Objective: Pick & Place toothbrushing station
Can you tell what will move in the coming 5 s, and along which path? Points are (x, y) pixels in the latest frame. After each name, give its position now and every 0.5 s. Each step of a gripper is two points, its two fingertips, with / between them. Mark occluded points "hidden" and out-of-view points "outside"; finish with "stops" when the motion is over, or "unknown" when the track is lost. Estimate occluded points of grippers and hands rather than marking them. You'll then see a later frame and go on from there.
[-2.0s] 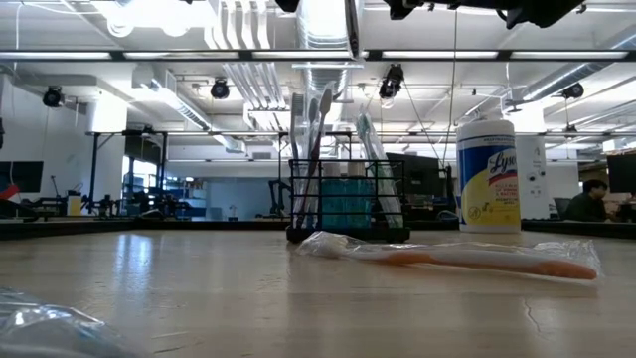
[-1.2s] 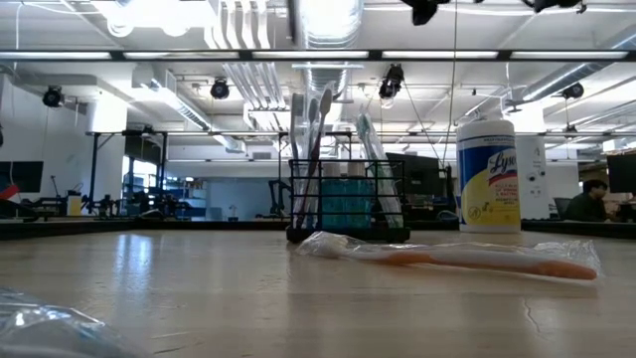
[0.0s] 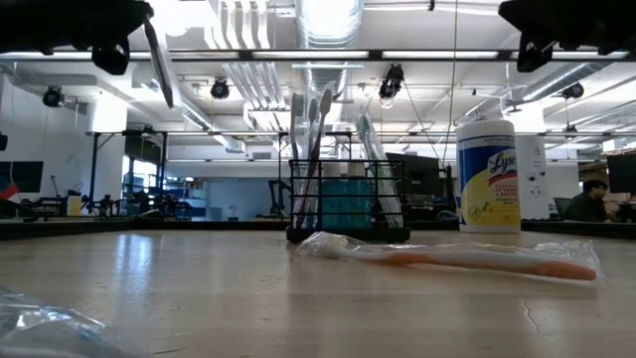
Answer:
wrapped dark red toothbrush: (156, 42) (158, 60) (160, 78) (199, 74) (238, 70) (276, 66) (293, 97) (309, 129) (310, 157) stops
robot's left gripper: (152, 20)/(151, 19) (157, 55)/(156, 54) (157, 57)/(156, 56) (156, 57)/(155, 56) (207, 28)/(206, 27) (270, 25)/(269, 25) (301, 55)/(301, 55) (310, 99)/(310, 99) (315, 132)/(315, 133) (312, 126)/(313, 126) (309, 111)/(310, 106)
robot's right gripper: (499, 8)/(499, 8) (508, 26)/(508, 26) (507, 35)/(507, 35) (506, 41)/(506, 41) (506, 40)/(506, 40) (504, 49)/(504, 49) stops

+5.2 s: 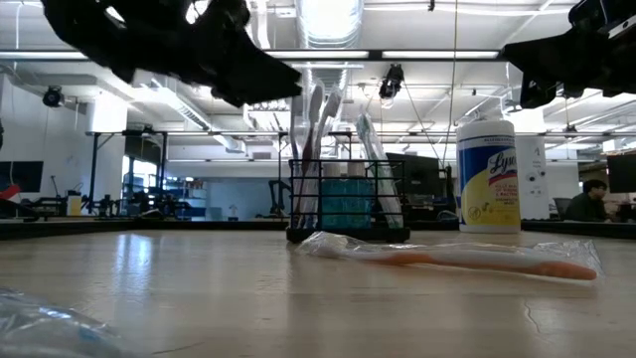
wrapped orange toothbrush: (448, 258) (448, 258) (448, 258) (448, 258) (448, 258) (448, 258) (448, 258) (443, 256) (433, 208) (414, 121) (350, 3)
robot's left gripper: (295, 85)/(293, 75) (215, 54)/(207, 42) (179, 86)/(179, 86) (175, 108)/(175, 108) (175, 108)/(175, 108) (175, 108)/(175, 108) (175, 108)/(175, 108) (175, 107)/(174, 107) (175, 107)/(174, 106) (174, 64)/(173, 63) outside
robot's right gripper: (503, 51)/(503, 51) (503, 53)/(502, 53) (503, 52)/(502, 52) (502, 53)/(502, 53) (470, 69)/(470, 69) (417, 114)/(416, 116) (426, 217)/(419, 222) (432, 289)/(427, 279) (422, 263)/(422, 263) (377, 96)/(376, 97) outside

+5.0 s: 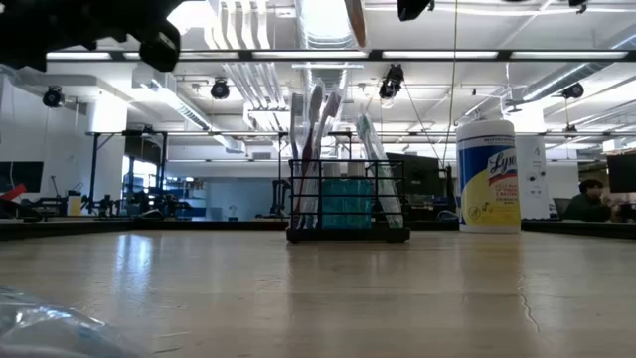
wrapped orange toothbrush: (350, 3) (318, 16) (294, 13) (291, 11) (242, 8) (181, 20) (189, 22) (218, 17) (248, 11) (276, 6) (283, 6)
robot's right gripper: outside outside outside outside outside/(288, 11) (286, 1)/(291, 14) outside/(277, 12) outside outside outside outside

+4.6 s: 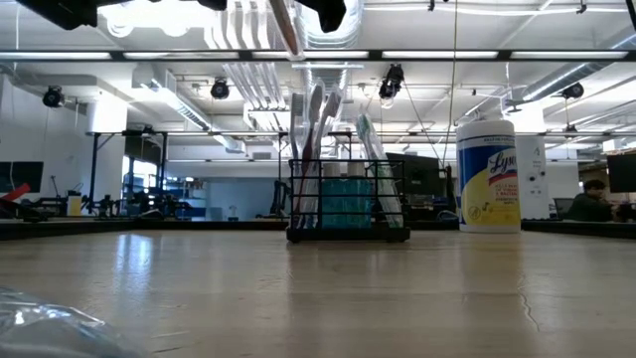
wrapped orange toothbrush: (280, 6) (284, 6) (287, 6) (324, 3) (365, 11) (389, 51) (378, 106) (376, 128) (378, 142) (378, 154) (378, 154)
robot's left gripper: outside outside outside (192, 1)/outside (144, 48)/(144, 48) (139, 58)/(135, 56) (138, 59)/(135, 57) (138, 60)/(134, 58) (138, 61)/(135, 59) (137, 72)/(134, 70) (138, 67)/(134, 65)
robot's right gripper: outside outside outside outside outside (383, 41)/(383, 41) (366, 96)/(366, 96) (365, 109)/(366, 109) (368, 136)/(368, 136) (366, 143)/(367, 144) (365, 142)/(370, 146)

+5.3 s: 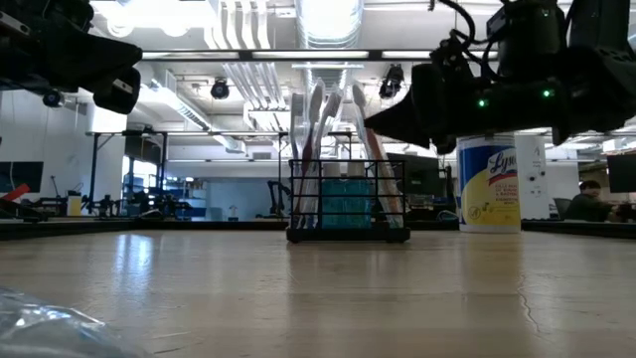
robot's left gripper: (137, 66)/(134, 64) (138, 65)/(134, 63) (138, 67)/(135, 65) (138, 67)/(135, 65) (138, 67)/(134, 65) (138, 67)/(134, 65) (134, 66)/(130, 64) (133, 74)/(129, 72) (134, 75)/(130, 73) (134, 100)/(133, 99) (57, 79)/(49, 75)
robot's right gripper: (365, 125)/(372, 131) (348, 122)/(355, 126) (356, 114)/(357, 114) (363, 131)/(364, 131) (366, 140)/(366, 140) (363, 117)/(371, 123) (409, 37)/(410, 48) outside (524, 27)/(524, 27) (521, 41)/(521, 41) (520, 42)/(520, 42)

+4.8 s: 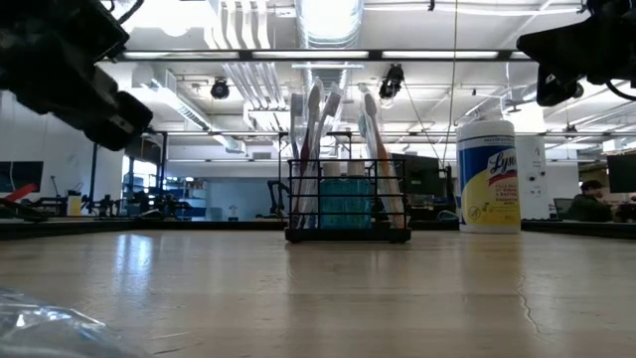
wrapped blue toothbrush: (45, 331) (45, 331) (60, 325) (97, 308) (164, 240) (239, 140) (291, 69) (312, 40) (315, 36) (319, 34) (321, 37)
robot's left gripper: (113, 99)/(112, 99) outside outside (82, 278)/(14, 280) (89, 272)/(82, 272) (183, 142)/(182, 142) (255, 69)/(255, 69) (266, 47)/(266, 47) (270, 39)/(270, 39) (274, 37)/(274, 37) outside
robot's right gripper: (520, 41)/(520, 41) (520, 41)/(520, 41) (520, 41)/(520, 41) (520, 40)/(520, 41) (520, 40)/(520, 40) (503, 31)/(503, 31) outside/(435, 11) outside/(364, 14) (343, 35)/(343, 51) (345, 45)/(345, 46) (354, 51)/(354, 51)

